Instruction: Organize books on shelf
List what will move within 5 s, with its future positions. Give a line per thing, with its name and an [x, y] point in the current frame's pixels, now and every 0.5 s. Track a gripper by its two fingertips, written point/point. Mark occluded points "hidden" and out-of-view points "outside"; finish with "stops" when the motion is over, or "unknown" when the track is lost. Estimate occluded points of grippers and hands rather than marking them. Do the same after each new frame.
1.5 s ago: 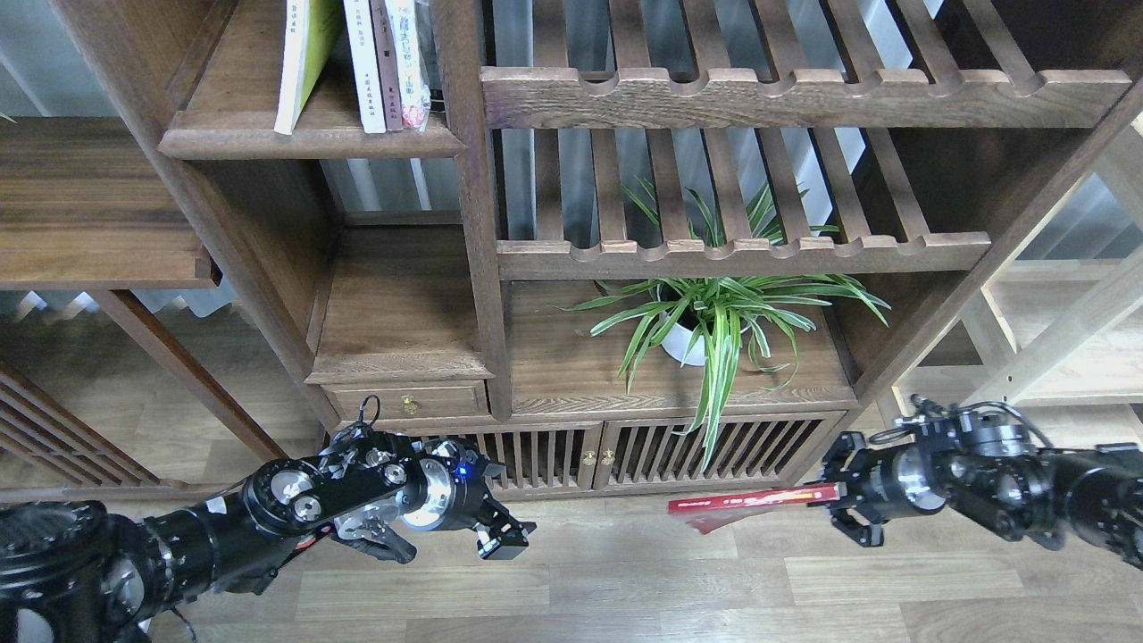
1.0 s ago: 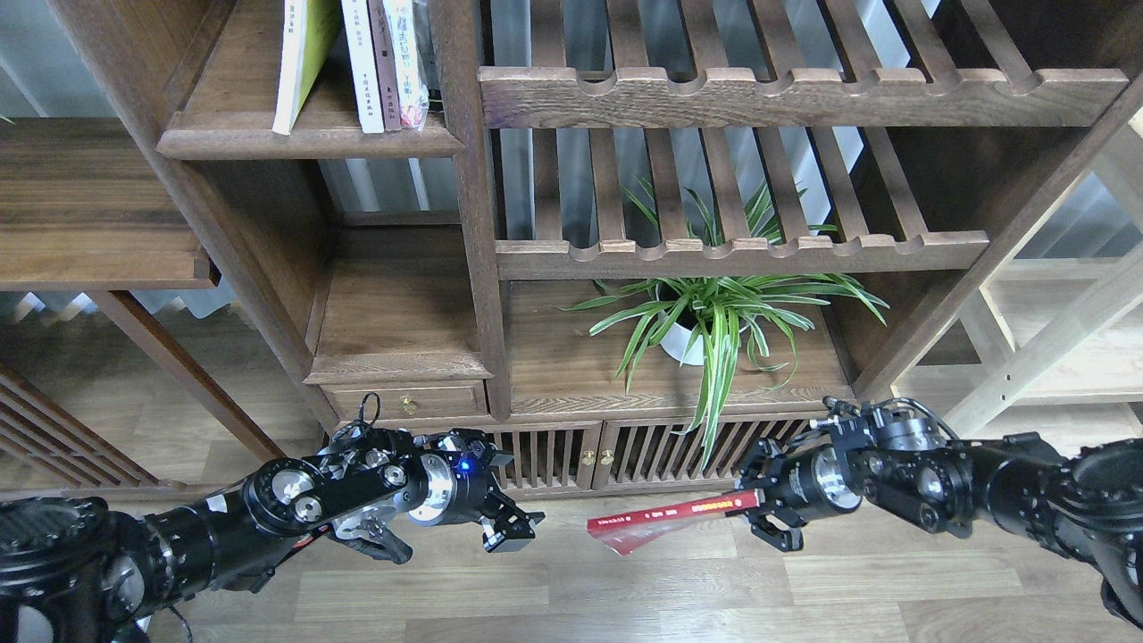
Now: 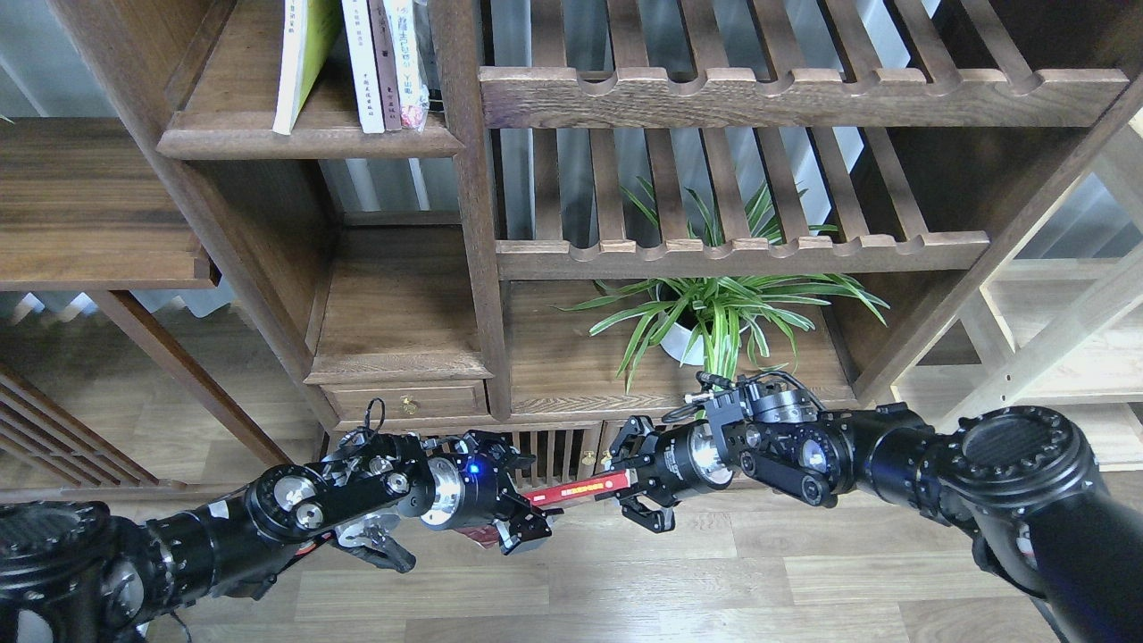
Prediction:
red book: [538, 505] [538, 504] [538, 502] [560, 499] [547, 462] [513, 423] [469, 333] [422, 283] [322, 161] [166, 55] [60, 15]
robot's left gripper: [553, 479]/[527, 500] [535, 499]/[535, 499] [530, 497]/[530, 497] [539, 503]/[539, 503] [567, 461]/[567, 461] [495, 414]/[495, 414] [462, 326]/[462, 326] [410, 283]/[410, 283] [312, 166]/[312, 166] [164, 24]/[164, 24] outside
robot's right gripper: [594, 460]/[596, 460] [589, 463]/[591, 462] [585, 459]/[629, 457] [749, 410]/[800, 421] [942, 430]/[1004, 451] [975, 455]/[1038, 483] [1000, 470]/[1066, 500] [1004, 483]/[1070, 513] [1003, 482]/[1070, 512] [998, 477]/[1063, 507] [990, 474]/[1054, 503]

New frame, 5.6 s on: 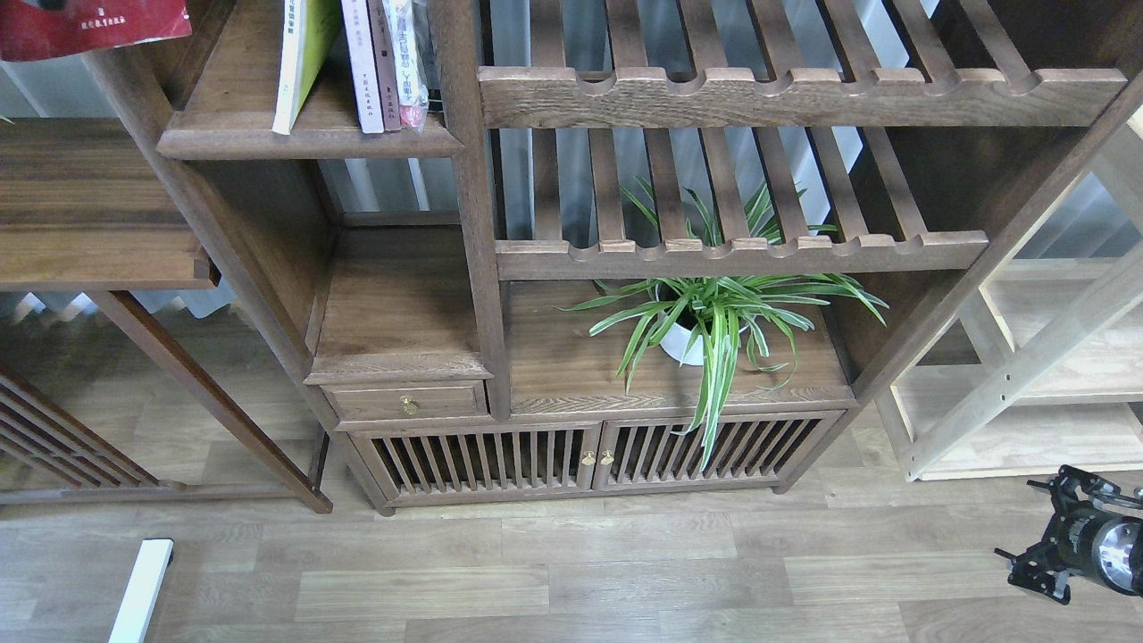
red book: [89, 9] [139, 7] [189, 16] [222, 26] [252, 35] [276, 43] [286, 45] [288, 47] [286, 49] stops
green book with white spine: [309, 54] [309, 54] [309, 54] [309, 54] [314, 55] [328, 51] stops
robot's left gripper: outside outside outside outside outside outside outside/[299, 13] outside/[294, 32] outside/[281, 45] outside/[272, 57] [290, 3]/[304, 86]
robot's right gripper: [1001, 480]/[1067, 510] [1002, 481]/[1068, 511] [1016, 482]/[1083, 512] [1017, 484]/[1084, 514] [1020, 488]/[1088, 519] [1022, 493]/[1090, 524] [1024, 493]/[1092, 525] stops

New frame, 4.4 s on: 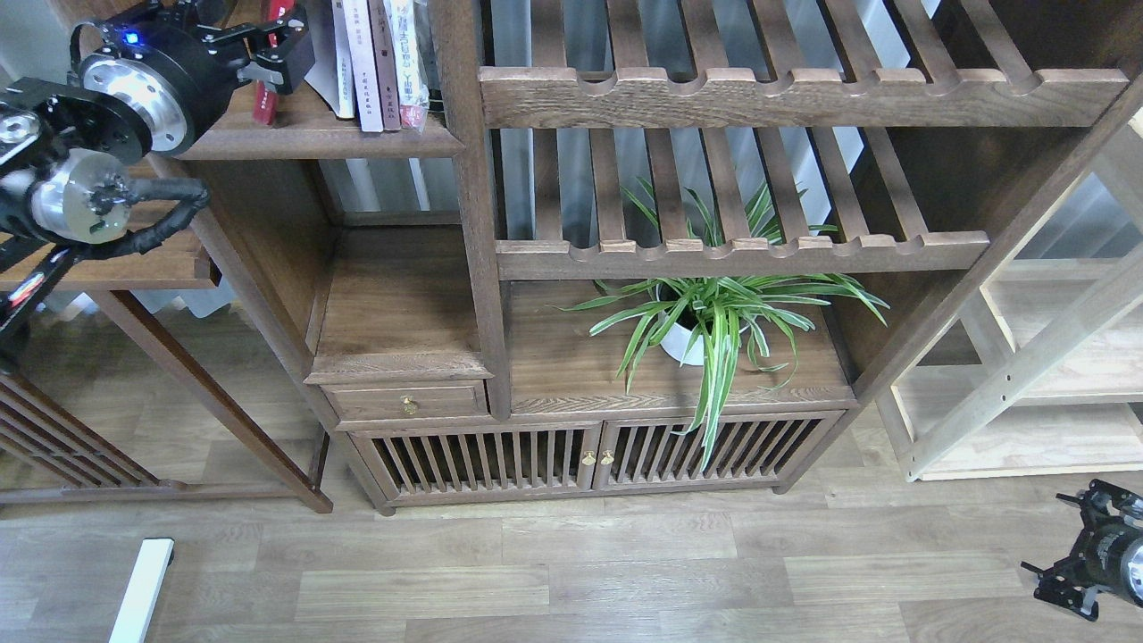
robot's left gripper: outside/[271, 55] outside/[302, 82] [276, 62]/[285, 146] [309, 293]/[304, 361] [304, 438]/[298, 505] [274, 511]/[267, 580] [266, 618]/outside outside outside outside outside
robot's right gripper: [1028, 493]/[1096, 524] [1030, 493]/[1099, 525] [1031, 493]/[1100, 525] [1032, 502]/[1101, 535] [1030, 513]/[1100, 546] [1034, 516]/[1104, 549] [1036, 517]/[1106, 550] [1035, 535]/[1107, 568] [1018, 555]/[1087, 590] [948, 587]/[1007, 630] outside

